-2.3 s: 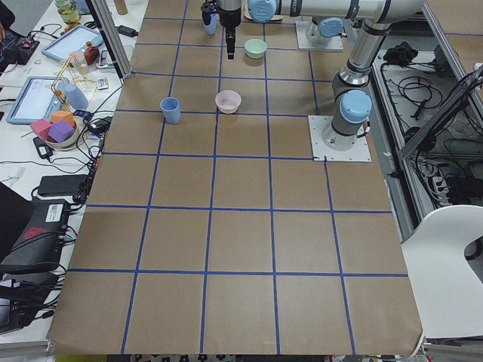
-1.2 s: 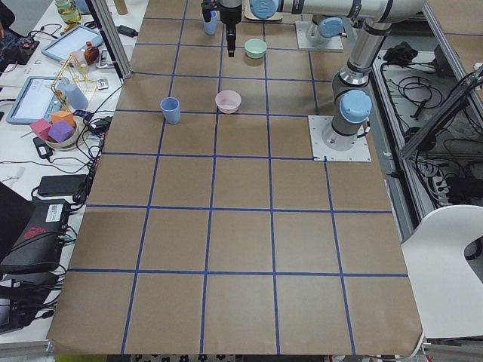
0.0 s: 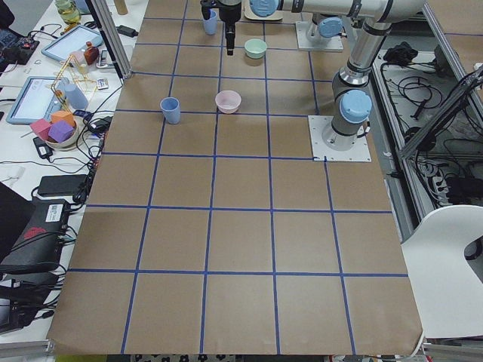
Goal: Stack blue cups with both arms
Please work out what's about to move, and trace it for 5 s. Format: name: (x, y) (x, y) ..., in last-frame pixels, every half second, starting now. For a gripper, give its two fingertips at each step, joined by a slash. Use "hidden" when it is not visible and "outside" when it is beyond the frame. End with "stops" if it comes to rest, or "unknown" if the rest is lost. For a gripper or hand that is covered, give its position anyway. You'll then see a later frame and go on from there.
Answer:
robot's left gripper: (230, 56)/(229, 41) (230, 56)/(229, 41) (230, 55)/(230, 40) (229, 56)/(229, 41) (230, 56)/(229, 41) (230, 56)/(229, 41) (230, 56)/(229, 41) (230, 56)/(229, 41) (230, 56)/(229, 40) (228, 58)/(227, 42) (196, 69)/(196, 54)

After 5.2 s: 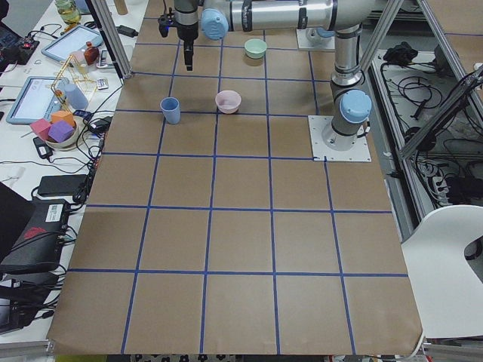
blue cup: (171, 111) (171, 111) (171, 111) (172, 100) (187, 72) (192, 68) (196, 66) stops
robot's left gripper: (182, 75)/(183, 60) (169, 100)/(172, 86) (172, 106)/(173, 99) (174, 89)/(174, 88) (188, 63)/(188, 62) (197, 56)/(196, 55) (198, 58)/(197, 52) (201, 47)/(199, 34) (210, 41)/(208, 27) (219, 52)/(218, 37) (219, 57)/(219, 41)
robot's right gripper: outside outside outside outside outside outside outside outside outside (203, 1)/outside (207, 11)/(210, 2)

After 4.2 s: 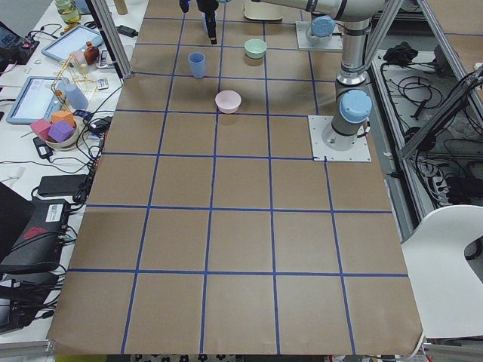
blue cup: (210, 23) (210, 23) (210, 23) (208, 21) (206, 18) (203, 15) (195, 26) (189, 37) (189, 43) (192, 46) (194, 48)
robot's left gripper: (215, 45)/(213, 30) (220, 55)/(219, 40) stops
robot's right gripper: outside (204, 6)/outside (209, 14)/(211, 5) (210, 18)/(212, 12) (209, 14)/(209, 13) (206, 6)/(206, 6) (196, 14)/(196, 14) (192, 32)/(192, 32) (192, 37)/(192, 36) (194, 40)/(194, 39) (197, 41)/(197, 40)

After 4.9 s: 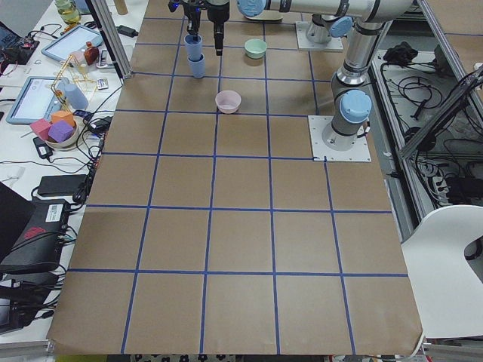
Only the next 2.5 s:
robot's right gripper: (196, 40)/(196, 40) (198, 44)/(198, 42) (191, 36)/(195, 27) (194, 6)/outside outside outside

